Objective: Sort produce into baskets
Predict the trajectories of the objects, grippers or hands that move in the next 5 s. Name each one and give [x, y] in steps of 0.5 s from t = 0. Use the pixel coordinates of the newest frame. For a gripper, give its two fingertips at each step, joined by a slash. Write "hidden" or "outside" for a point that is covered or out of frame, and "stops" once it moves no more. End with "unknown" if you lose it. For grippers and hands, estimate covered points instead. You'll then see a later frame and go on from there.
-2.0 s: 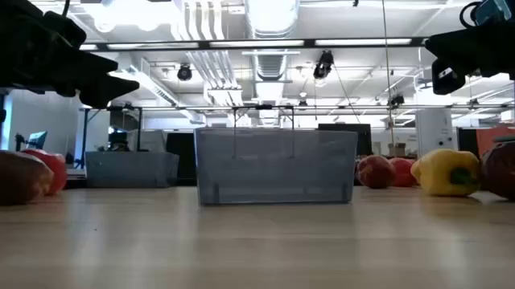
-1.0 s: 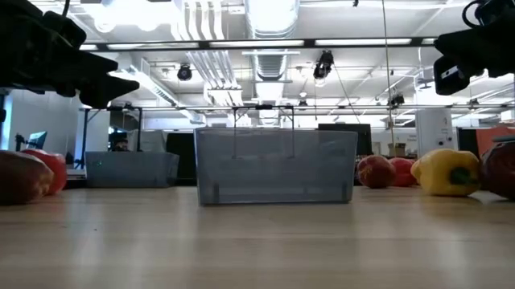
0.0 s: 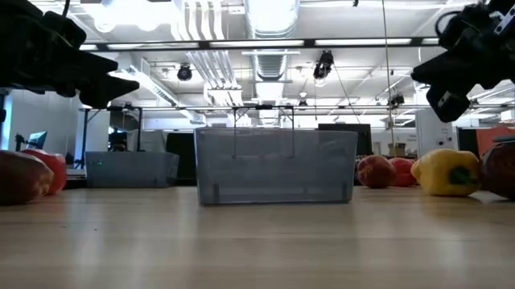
yellow bell pepper: [450, 173] [450, 173] [450, 173] [449, 172] [435, 171] [393, 145] [320, 109] [258, 132] [241, 159] [241, 167] [241, 170]
robot's right gripper: [412, 72]/[411, 74] [376, 63]/[376, 65] [391, 88]/[406, 91] [425, 142]/[472, 137] [406, 169]/[462, 164] [388, 161]/[425, 158] [306, 66]/[340, 77] [222, 119]/[267, 132] [222, 117]/[276, 129] [303, 97]/[342, 95] [402, 128]/[403, 124]

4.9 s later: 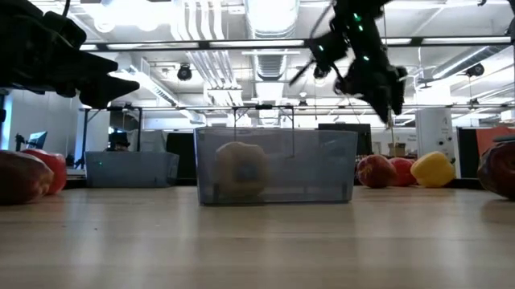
yellow bell pepper: [433, 169] [433, 169] [433, 169] [423, 162] [376, 119] [319, 82] [293, 96] [302, 157] [299, 167] stops
red-orange apple: [376, 172] [376, 172] [374, 172] [387, 172] [411, 172] [400, 171] [393, 171] stops
red bell pepper: [400, 172] [400, 172] [398, 172] [385, 172] stops
robot's left gripper: [136, 85]/[115, 68] [139, 90]/[126, 75] [139, 90]/[126, 76] [139, 90]/[126, 75] [139, 90]/[126, 75] [139, 90]/[126, 75] [139, 90]/[126, 75] [140, 89]/[127, 74] [137, 85]/[127, 46] [140, 97]/[136, 60] [140, 99]/[139, 66]
robot's right gripper: [387, 124]/[398, 118] [428, 161]/[423, 155] [443, 178]/[436, 175] [429, 172]/[424, 168] [377, 128]/[379, 124] [294, 52]/[318, 74] [264, 69]/[293, 92] [290, 141]/[317, 150] [307, 85]/[339, 93] [367, 117]/[407, 119] [376, 163]/[414, 164]

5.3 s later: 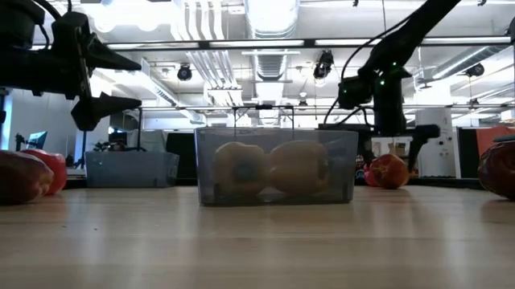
red-orange apple: [389, 172] [360, 163] [282, 163] [257, 169] stops
robot's left gripper: [140, 102]/[140, 70] [143, 84]/[139, 49] [137, 66]/[135, 37] [136, 81]/[135, 51] [135, 90]/[136, 58] [134, 92]/[134, 58] [136, 102]/[140, 73] [164, 108]/[176, 82] [220, 112]/[244, 92] [234, 139]/[267, 132] [244, 151]/[281, 148]
robot's right gripper: [374, 179]/[412, 179] [344, 168]/[377, 171] [260, 168]/[294, 177] [222, 163]/[258, 174] [233, 167]/[270, 174] [229, 166]/[267, 174] [231, 155]/[269, 164] [246, 59]/[275, 80] [301, 19]/[315, 34] [329, 44]/[338, 55] [364, 73]/[368, 81]

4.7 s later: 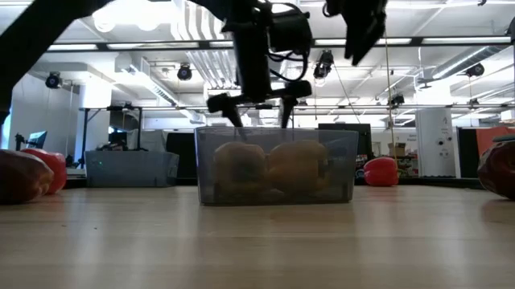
red-orange apple: [261, 170] [261, 170] [261, 170] [222, 133] [163, 132] [153, 162] [155, 171] stops
robot's left gripper: [247, 141]/[281, 135] [244, 156]/[281, 154] [242, 173]/[276, 171] [219, 137]/[247, 139] [147, 127]/[169, 132] [141, 156]/[168, 159] [162, 123]/[189, 122] [114, 80]/[118, 69] [47, 128]/[12, 130] [29, 167]/outside outside
robot's right gripper: [345, 59]/[351, 68] [369, 76]/[373, 84] [364, 78]/[367, 89] [356, 77]/[363, 90] [337, 80]/[357, 96] [324, 84]/[350, 102] [328, 79]/[349, 98] [340, 72]/[342, 93] [349, 40]/[360, 75] [353, 21]/[381, 64] [340, 32]/[371, 73]

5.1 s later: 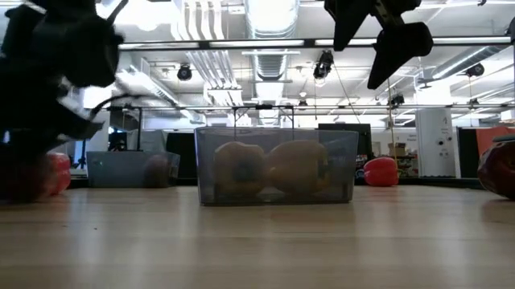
dark red apple: [19, 176] [58, 171] [96, 166] [127, 164] [125, 173] stops
robot's left gripper: [11, 187]/outside [146, 114]/[142, 117] [131, 129]/[142, 133] [119, 152]/[133, 159] [120, 133]/[137, 140] [169, 80]/[187, 73] [186, 49]/[187, 13] [151, 56]/[141, 11] [152, 42]/outside [141, 35]/outside [148, 37]/outside
robot's right gripper: [337, 29]/[368, 71] [319, 16]/[341, 58] outside/[319, 9] outside outside outside outside/[392, 19] outside outside outside/[458, 88] outside/[492, 123]

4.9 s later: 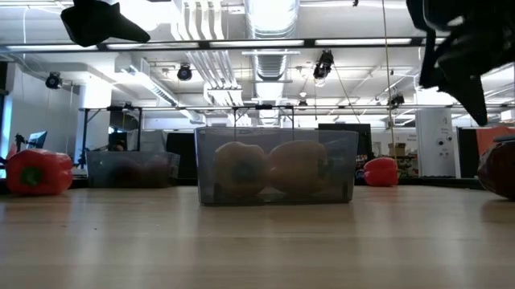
dark red apple: [507, 170] [507, 170] [510, 170] [503, 164] [460, 115] hidden hidden hidden hidden hidden hidden
robot's left gripper: [146, 36]/outside [148, 37]/outside [99, 24]/outside [117, 15]/outside [125, 22]/outside [137, 49]/[151, 19] [134, 69]/[153, 50] [126, 77]/[142, 61] [171, 92]/[180, 82] [226, 123]/[219, 124] [234, 170]/[225, 172]
robot's right gripper: outside/[487, 113] outside/[498, 154] outside/[504, 179] outside/[497, 177] [464, 112]/[440, 132] [296, 108]/[304, 119] [233, 159]/[243, 166] [211, 160]/[227, 171] [227, 98]/[245, 118] [271, 33]/[288, 50] [283, 36]/[300, 47]

